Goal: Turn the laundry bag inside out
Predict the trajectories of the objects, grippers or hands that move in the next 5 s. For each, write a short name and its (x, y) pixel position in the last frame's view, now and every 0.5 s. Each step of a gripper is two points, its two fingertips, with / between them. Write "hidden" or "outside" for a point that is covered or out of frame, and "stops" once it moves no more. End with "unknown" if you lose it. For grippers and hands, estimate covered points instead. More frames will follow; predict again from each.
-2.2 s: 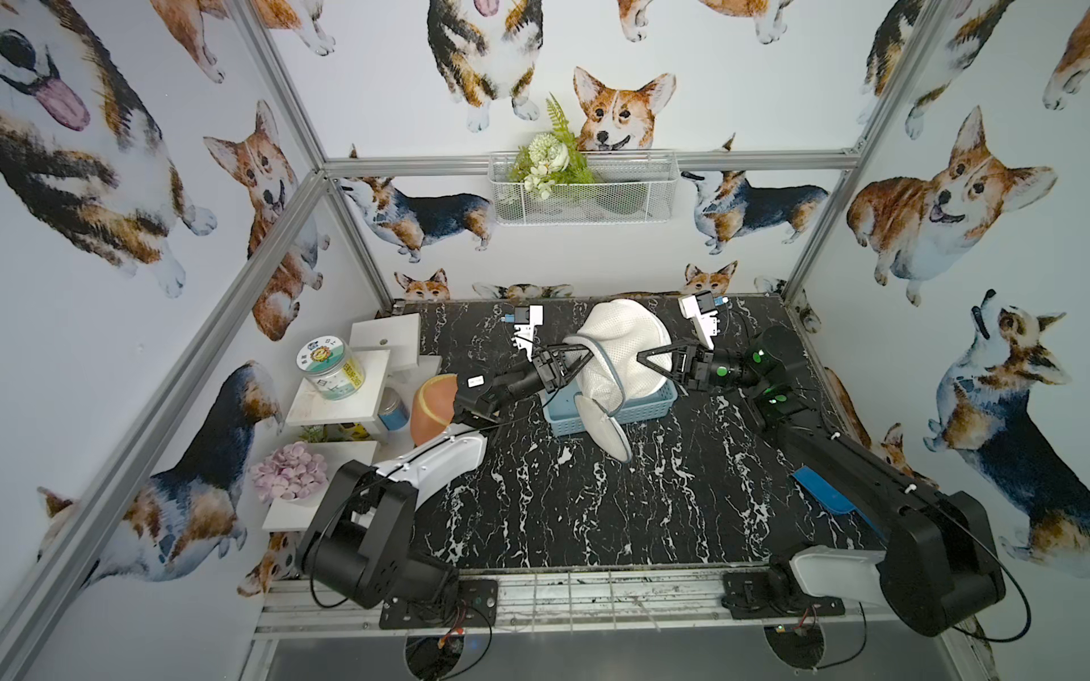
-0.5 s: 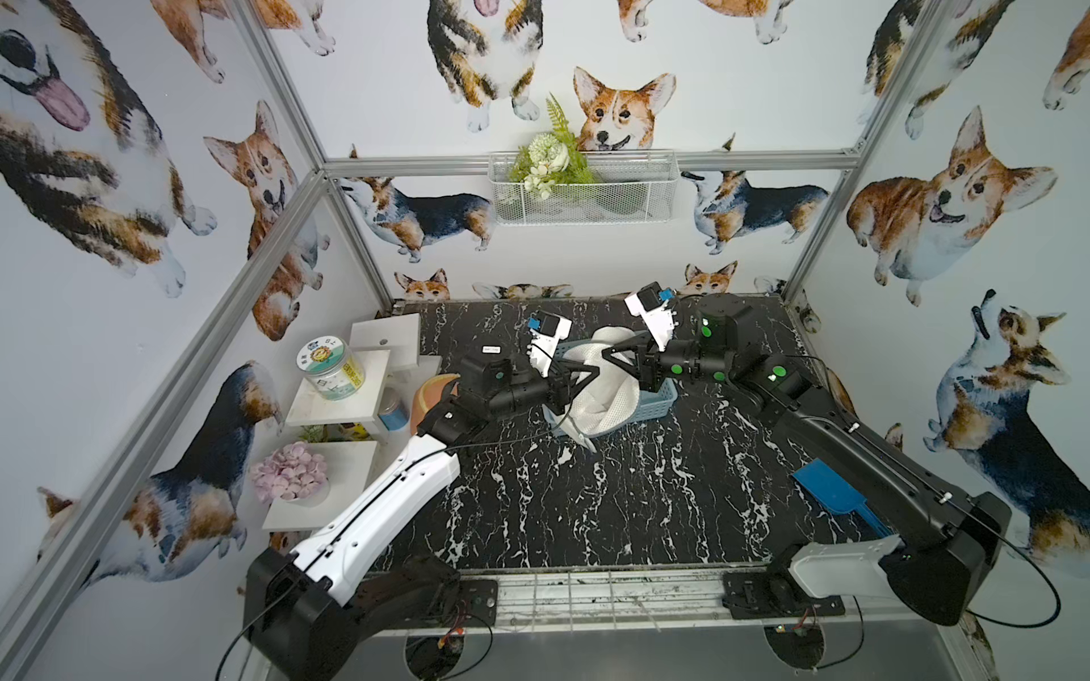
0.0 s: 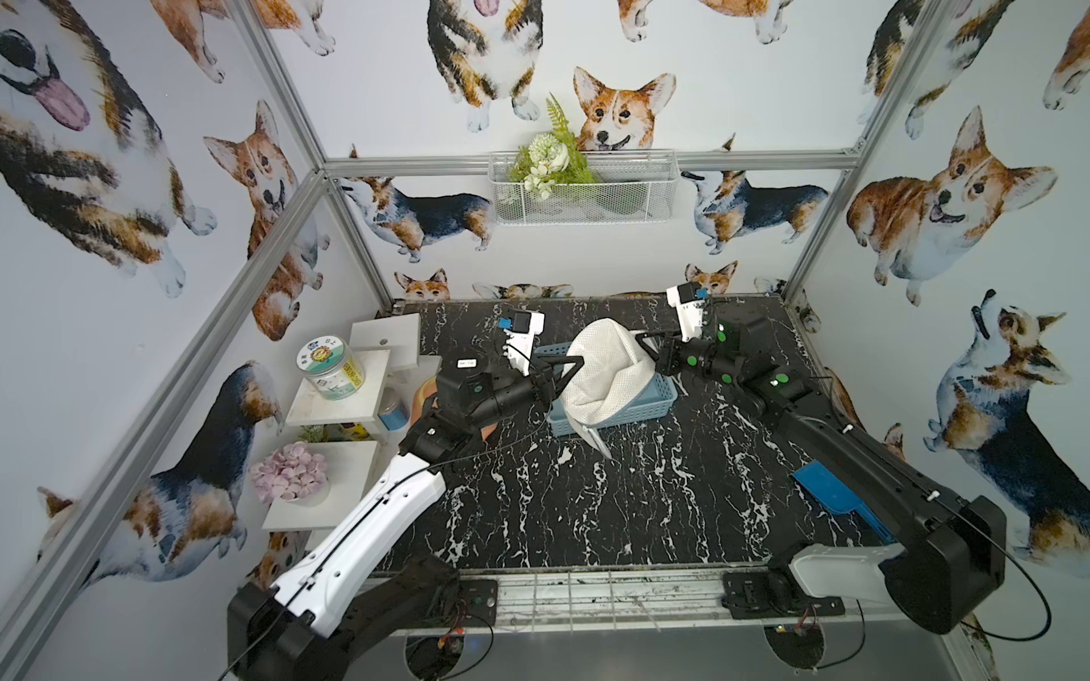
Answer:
white mesh laundry bag: (606, 375) (605, 374) (604, 370) (597, 349) (590, 328) (596, 335) (604, 344) (611, 354) (605, 346) (598, 338) (593, 329)
robot's left gripper: (580, 358)/(582, 359) (563, 344)/(563, 344) (573, 320)/(572, 319) (577, 333)/(577, 332) (570, 311)/(570, 311) (582, 336)/(582, 336) (585, 343)/(586, 347) (563, 338)/(587, 346) (573, 334)/(593, 343) (584, 332)/(585, 333) (563, 296)/(563, 296)
robot's right gripper: (639, 337)/(640, 336) (651, 367)/(651, 367) (649, 381)/(649, 381) (650, 404)/(651, 404) (663, 379)/(681, 367) (643, 350)/(655, 333) (639, 346)/(639, 345) (636, 343)/(635, 343) (630, 359)/(629, 358) (630, 361)/(629, 357) (630, 399)/(629, 377)

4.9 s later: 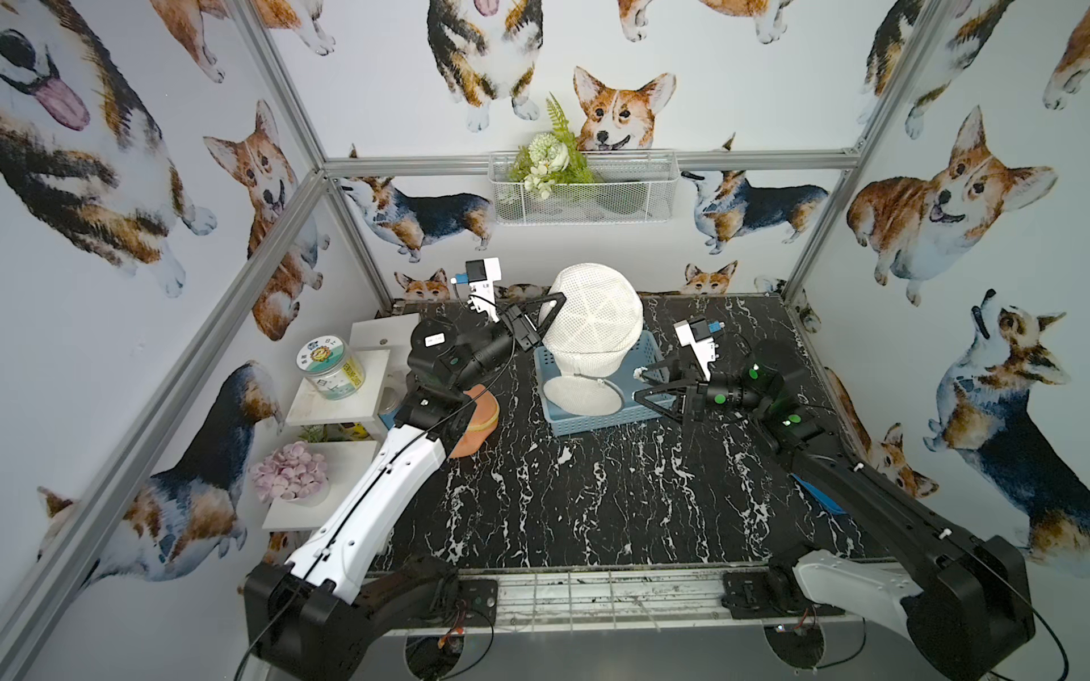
white mesh laundry bag: (593, 330) (590, 331) (586, 328) (581, 335) (578, 345) (579, 367) (583, 367) (587, 357) (586, 357) (588, 359) (573, 368)
robot's left gripper: (563, 297)/(563, 297) (559, 295)/(559, 295) (557, 302)/(557, 301) (552, 307)/(551, 306) (553, 311)/(553, 310) (553, 316)/(553, 315) (543, 322)/(553, 307) (529, 372)/(566, 379) (559, 377)/(591, 388) (569, 363)/(597, 370) (583, 368)/(584, 369)
robot's right gripper: (636, 395)/(635, 374) (605, 380)/(605, 365) (633, 385)/(633, 385) (618, 376)/(640, 331) (588, 388)/(620, 344) (595, 358)/(595, 358) (618, 329)/(619, 328) (623, 327)/(625, 326) (620, 325)/(622, 325) (618, 332)/(620, 332) (614, 341)/(617, 339)

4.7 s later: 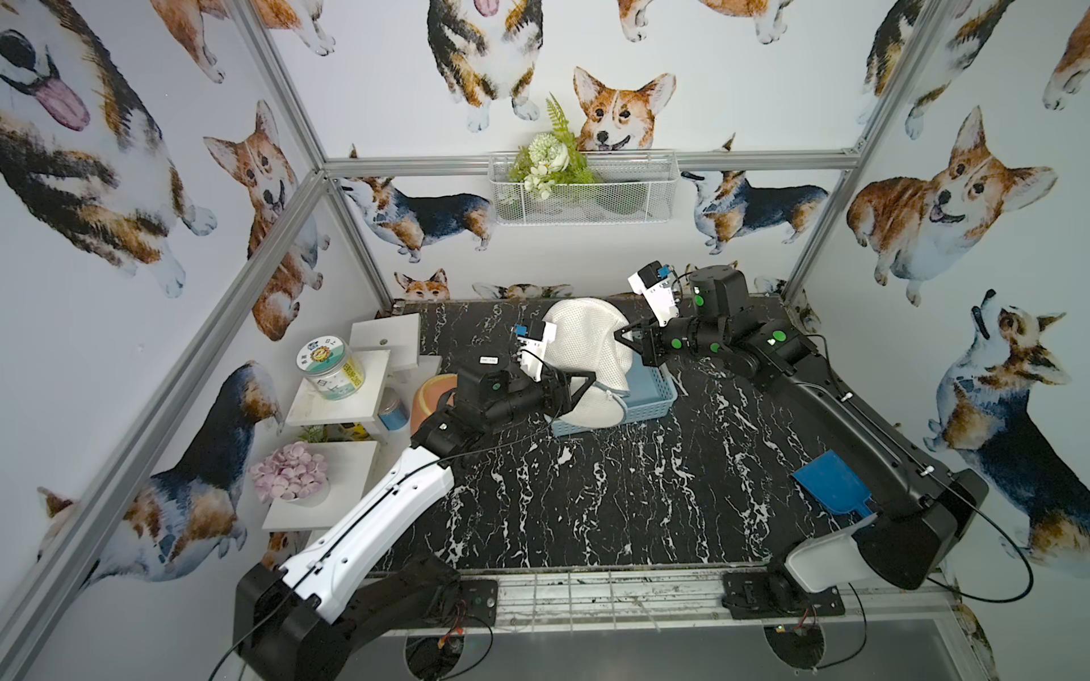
white mesh laundry bag: (588, 359) (564, 375) (564, 375) (565, 376) (567, 376) (569, 382) (570, 386) (565, 381) (573, 391) stops
robot's left gripper: (579, 371)/(595, 375) (567, 358)/(568, 358) (571, 355)/(572, 355) (574, 356)/(575, 356) (575, 357)/(576, 357) (573, 358)/(573, 358) (572, 363)/(572, 363) (583, 358)/(584, 358) (577, 370)/(578, 370) (590, 376)/(591, 377) (594, 377)/(594, 377)
robot's right gripper: (616, 335)/(617, 335) (624, 356)/(645, 341) (611, 378)/(620, 367) (606, 384)/(611, 375) (606, 382)/(610, 378) (615, 378)/(615, 378) (618, 387)/(619, 387) (611, 391)/(611, 391) (617, 390)/(617, 389) (615, 413)/(616, 409) (620, 406)/(620, 406)

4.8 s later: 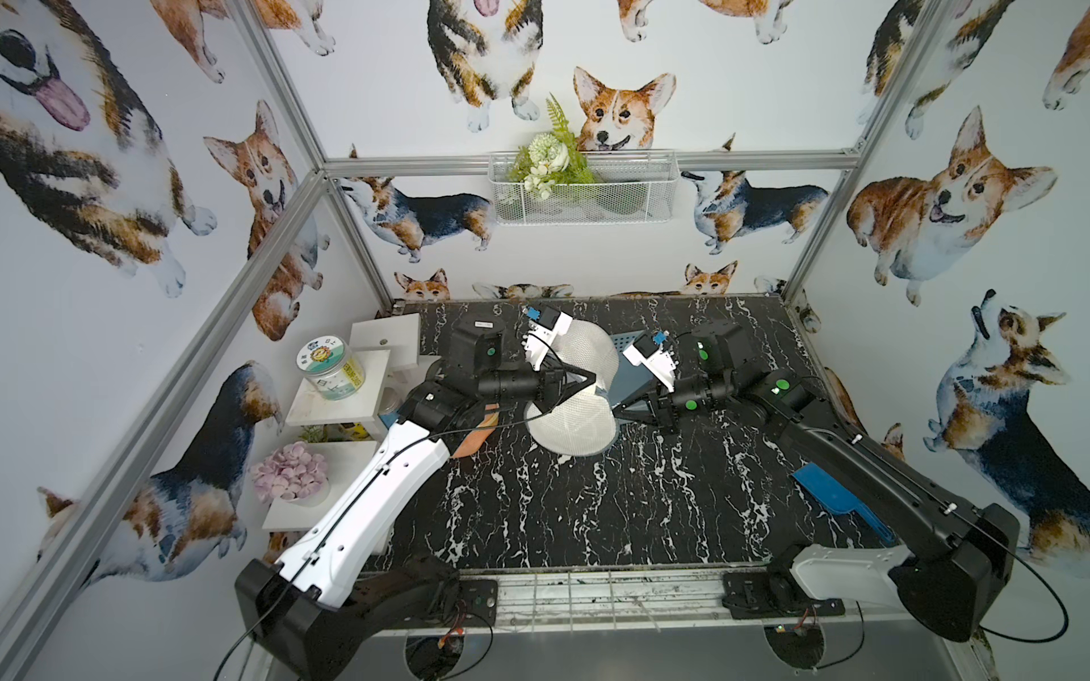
white mesh laundry bag: (572, 388) (575, 389) (578, 388) (585, 386) (590, 408) (582, 427) (591, 422) (586, 420) (586, 424) (595, 412) (606, 404)
robot's left gripper: (594, 377)/(595, 377) (583, 373)/(584, 373) (585, 385)/(588, 386) (533, 389)/(568, 393) (551, 355)/(581, 375) (579, 367)/(605, 385) (590, 383)/(600, 391) (590, 387)/(591, 388) (571, 375)/(572, 376) (573, 394)/(574, 394) (520, 386)/(555, 392)
robot's right gripper: (615, 412)/(615, 411) (626, 406)/(626, 405) (630, 383)/(630, 383) (620, 361)/(620, 360) (611, 376)/(611, 375) (603, 388)/(603, 387) (602, 384)/(602, 384) (603, 385)/(603, 384) (635, 400)/(635, 399) (630, 383)/(631, 383) (612, 378)/(612, 377)

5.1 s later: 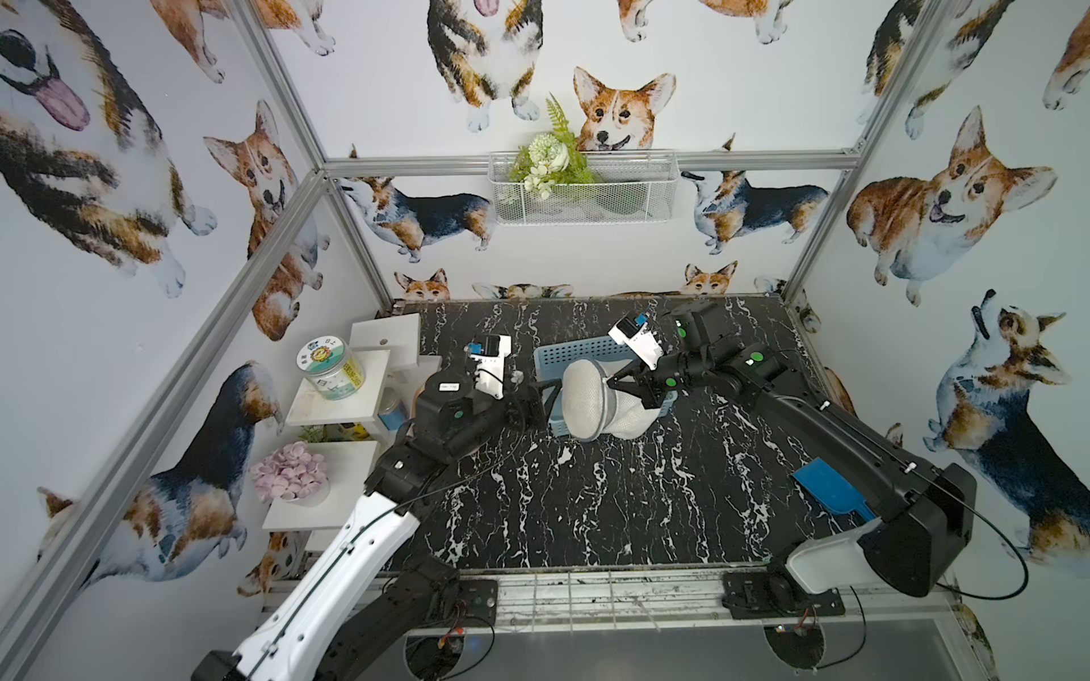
white mesh laundry bag: (606, 403) (606, 416) (609, 427) (620, 432) (624, 433) (605, 418) (592, 410) (581, 405) (565, 398) (619, 421) (669, 470)
robot's left gripper: (524, 375)/(560, 382) (584, 346)/(599, 351) (598, 386)/(609, 394) (603, 364)/(612, 364) (608, 390)/(614, 394) (603, 400)/(607, 402) (596, 397)/(598, 397) (568, 374)/(569, 374) (564, 358)/(565, 358) (591, 368)/(592, 368) (674, 441)/(674, 440)
robot's right gripper: (610, 383)/(610, 382) (608, 396)/(609, 395) (614, 386)/(614, 385) (613, 397)/(613, 396) (616, 386)/(616, 386) (617, 385)/(618, 384) (634, 387)/(634, 386) (637, 413)/(637, 413) (605, 442)/(605, 442) (650, 382)/(676, 363) (670, 329)/(716, 316)

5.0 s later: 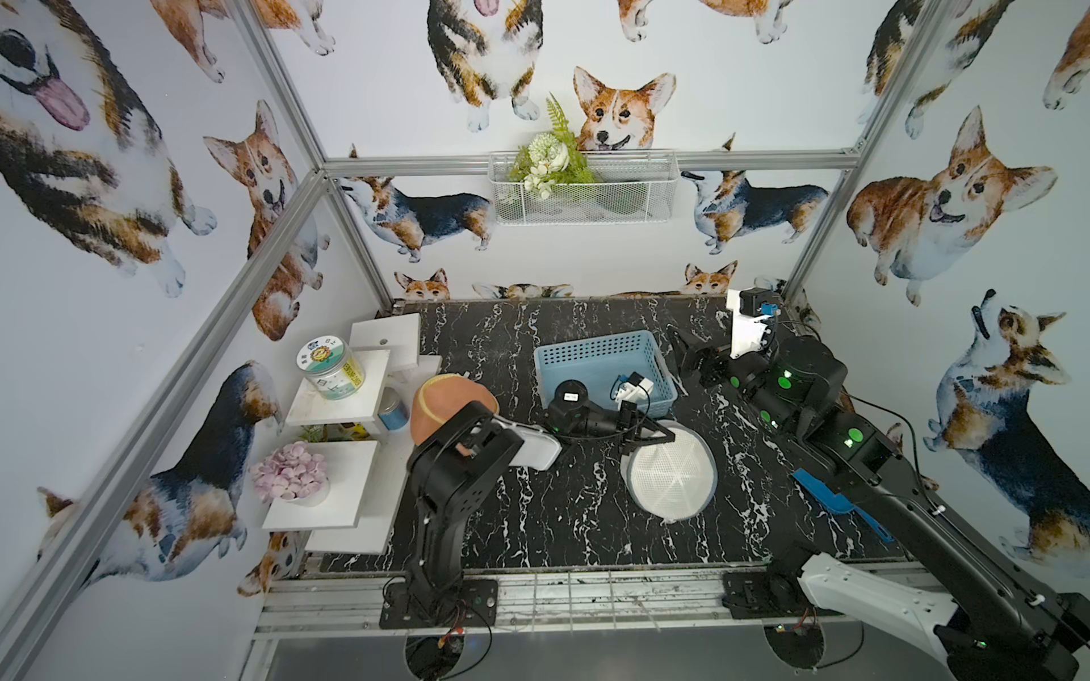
white mesh laundry bag: (669, 470) (665, 466) (646, 453) (625, 448) (620, 449) (621, 449) (596, 482) (598, 499) (617, 491) (624, 485) (625, 485)
robot's left gripper: (674, 441)/(674, 440) (665, 445)/(667, 425) (645, 409)/(657, 395) (619, 425)/(637, 412) (595, 372)/(616, 368) (571, 373)/(593, 367) (563, 368)/(585, 360) (559, 365)/(582, 357) (559, 366)/(582, 358) (557, 365)/(580, 358) (544, 360)/(572, 355)
robot's right gripper: (670, 329)/(716, 316) (679, 334)/(725, 321) (687, 332)/(735, 321) (667, 373)/(706, 363) (626, 454)/(651, 431) (627, 461)/(640, 449) (607, 454)/(608, 453) (603, 482)/(604, 482) (638, 472)/(640, 472) (647, 471)/(664, 470) (651, 431)/(682, 426)

